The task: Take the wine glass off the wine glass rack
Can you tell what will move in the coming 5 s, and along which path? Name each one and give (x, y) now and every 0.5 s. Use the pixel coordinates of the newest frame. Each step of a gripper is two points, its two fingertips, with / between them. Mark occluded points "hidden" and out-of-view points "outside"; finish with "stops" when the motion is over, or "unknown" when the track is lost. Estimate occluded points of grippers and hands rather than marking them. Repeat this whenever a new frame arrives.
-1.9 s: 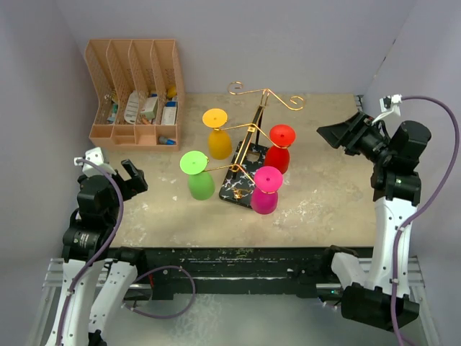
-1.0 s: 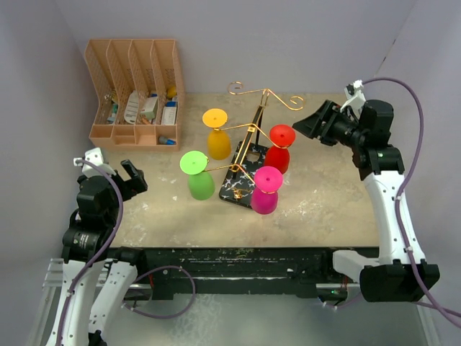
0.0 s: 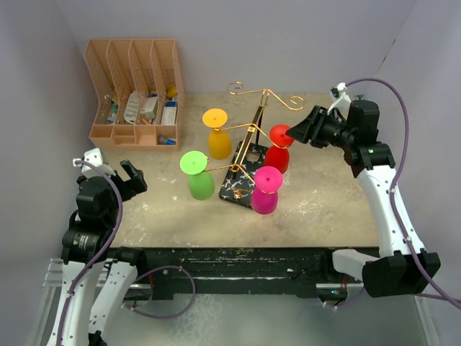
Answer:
red wine glass: (279, 151) (280, 151) (292, 140) (291, 143) (290, 145) (285, 147) (282, 146) (287, 146) (285, 154) (280, 153) (277, 147)
robot's right gripper: (287, 132)/(295, 134) (288, 132)/(290, 132) (292, 127)/(292, 127) (291, 134)/(291, 134) (292, 136)/(292, 136) (291, 142)/(291, 142) (288, 139)/(288, 139) (298, 139)/(298, 139) (295, 145)/(295, 145) (291, 144)/(291, 144) (289, 138)/(289, 138)

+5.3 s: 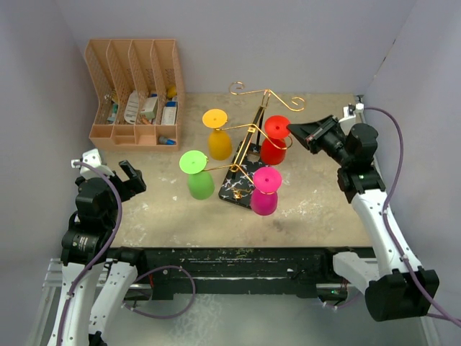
red wine glass: (275, 142) (290, 130) (313, 105) (260, 96) (218, 102) (241, 135) (258, 151) (251, 141) (238, 136) (217, 142) (207, 141)
robot's left gripper: (112, 180)/(139, 171) (112, 180)/(139, 171) (112, 180)/(139, 171) (109, 181)/(136, 170) (101, 169)/(123, 157) (169, 162)/(180, 158) (182, 177)/(184, 174) (183, 179)/(185, 174) (185, 171)/(182, 163) (184, 174)/(181, 166) (187, 177)/(181, 167)
robot's right gripper: (289, 126)/(289, 126) (299, 114)/(299, 114) (334, 98)/(334, 98) (249, 96)/(249, 96) (199, 124)/(199, 124) (235, 169)/(235, 169) (231, 192)/(231, 192) (238, 176)/(238, 176) (219, 195)/(219, 195) (206, 197)/(206, 197) (198, 192)/(198, 192)

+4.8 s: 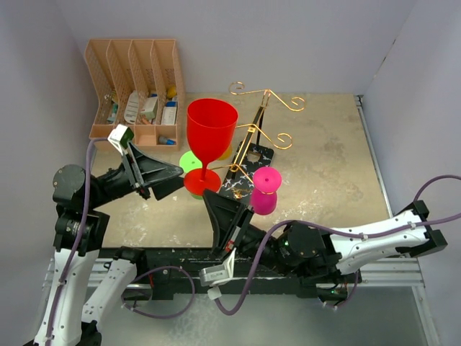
red wine glass: (210, 141) (201, 144) (194, 148) (196, 148) (201, 146) (203, 150) (202, 153) (202, 153) (204, 156) (204, 154) (274, 108)
robot's left gripper: (187, 178)/(182, 168) (187, 175)/(182, 166) (185, 171)/(185, 171) (186, 167)/(186, 167) (181, 158)/(181, 158) (165, 157)/(165, 157) (167, 154)/(167, 154) (166, 153)/(166, 153) (167, 153)/(167, 153) (167, 152)/(167, 152) (151, 152)/(165, 151)
robot's right gripper: (201, 192)/(201, 192) (195, 194)/(195, 194) (191, 192)/(191, 192) (231, 182)/(242, 168) (259, 97)/(277, 86) (252, 129)/(265, 116) (214, 153)/(226, 139) (230, 146)/(242, 134) (232, 148)/(244, 135) (226, 142)/(226, 142) (274, 98)/(274, 98)

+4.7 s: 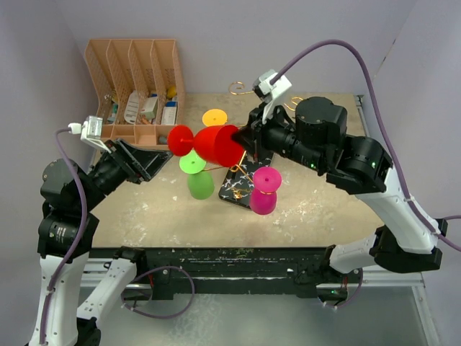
red wine glass: (210, 144) (329, 77) (341, 98) (329, 136) (328, 154) (331, 156) stops
robot's left gripper: (162, 151)/(171, 151) (132, 160)/(150, 157) (134, 174)/(153, 169) stops
robot's right gripper: (233, 132)/(233, 132) (349, 69)/(349, 69) (357, 117)/(357, 117) (346, 138)/(346, 138) (345, 157)/(345, 157) (344, 160)/(345, 161) (338, 153)/(358, 166) (324, 134)/(338, 142) (289, 164)/(298, 166) (277, 174)/(283, 174) (275, 173)/(276, 173)

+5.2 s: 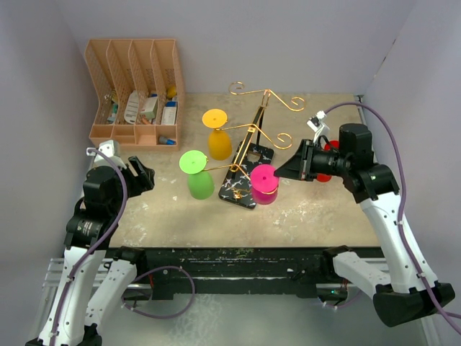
pink wine glass: (264, 185) (269, 186) (271, 183) (274, 183) (274, 187) (273, 192) (268, 190) (269, 171) (285, 154) (316, 133) (285, 99)
robot's left gripper: (134, 175)/(153, 170) (134, 175)/(152, 170) (134, 176)/(152, 171) (134, 176)/(152, 171) (134, 176)/(152, 171) (134, 176)/(152, 172) (134, 176)/(152, 171) (131, 177)/(156, 171) (130, 177)/(155, 170) (141, 164)/(164, 159) (169, 154)/(182, 149)
robot's right gripper: (275, 172)/(275, 172) (272, 172)/(273, 172) (272, 172)/(272, 172) (278, 172)/(278, 172) (277, 176)/(277, 176) (278, 180)/(278, 180) (273, 176)/(273, 176) (271, 156)/(271, 156) (285, 144)/(285, 144) (316, 130)/(316, 130) (278, 109)/(278, 109)

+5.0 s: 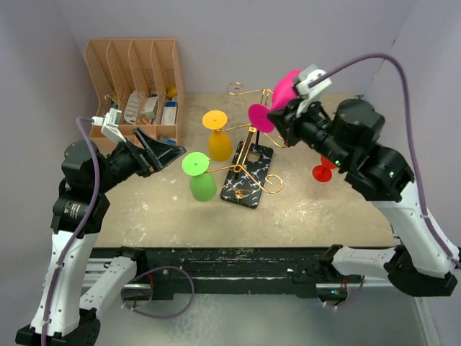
pink wine glass: (282, 97) (267, 92) (230, 110) (216, 122) (201, 130) (199, 134) (208, 142) (209, 149) (210, 148) (251, 118) (322, 66)
robot's left gripper: (172, 154)/(184, 148) (190, 154)/(189, 143) (194, 155)/(188, 140) (195, 155)/(190, 145) (193, 152)/(193, 152) (193, 148)/(193, 148) (187, 146)/(187, 146) (178, 149)/(178, 149) (175, 146)/(175, 146) (168, 148)/(178, 146) (150, 151)/(164, 149)
robot's right gripper: (269, 112)/(269, 112) (242, 132)/(242, 132) (208, 158)/(208, 158) (197, 168)/(197, 168) (198, 173)/(200, 168) (244, 159)/(260, 144) (266, 93)/(283, 87) (257, 128)/(268, 117) (224, 140)/(230, 134) (260, 117)/(260, 117) (355, 66)/(355, 66)

